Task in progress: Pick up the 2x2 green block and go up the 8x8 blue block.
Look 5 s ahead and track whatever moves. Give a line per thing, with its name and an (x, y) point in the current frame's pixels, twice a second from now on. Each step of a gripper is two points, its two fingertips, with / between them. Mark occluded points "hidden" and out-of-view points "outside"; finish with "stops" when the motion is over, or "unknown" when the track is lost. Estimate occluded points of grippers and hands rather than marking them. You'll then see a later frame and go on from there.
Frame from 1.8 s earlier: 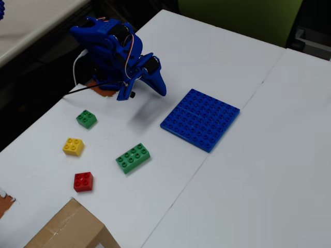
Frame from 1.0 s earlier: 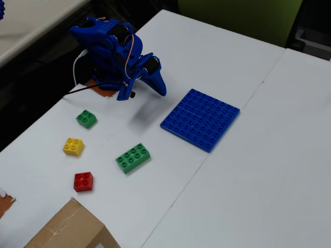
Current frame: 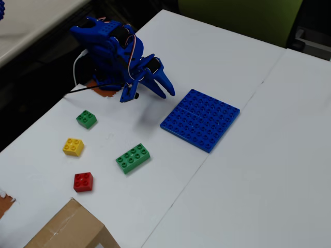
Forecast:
small green 2x2 block: (86, 119) (86, 119) (86, 119) (86, 119) (86, 119) (87, 120) (87, 120) (97, 116) (121, 94) (154, 77) (185, 78)
blue robot gripper: (165, 98)/(174, 95) (153, 94)/(161, 89) (138, 93)/(145, 87) (109, 107)/(119, 98) (80, 120)/(94, 110) (76, 124)/(90, 114) (79, 125)/(90, 115) (90, 120)/(100, 112) (115, 99)/(125, 90) (148, 83)/(157, 73) (181, 85)/(189, 73)

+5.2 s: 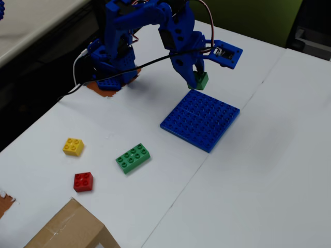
small green 2x2 block: (198, 81) (200, 82) (201, 79) (201, 79) (201, 79) (198, 86) (199, 90) stops
blue robot gripper: (194, 87)/(201, 75) (196, 88)/(203, 76) (197, 86)/(204, 74) (197, 85)/(204, 73) (197, 85)/(204, 73) (193, 92)/(202, 81) (193, 96)/(203, 84) stops

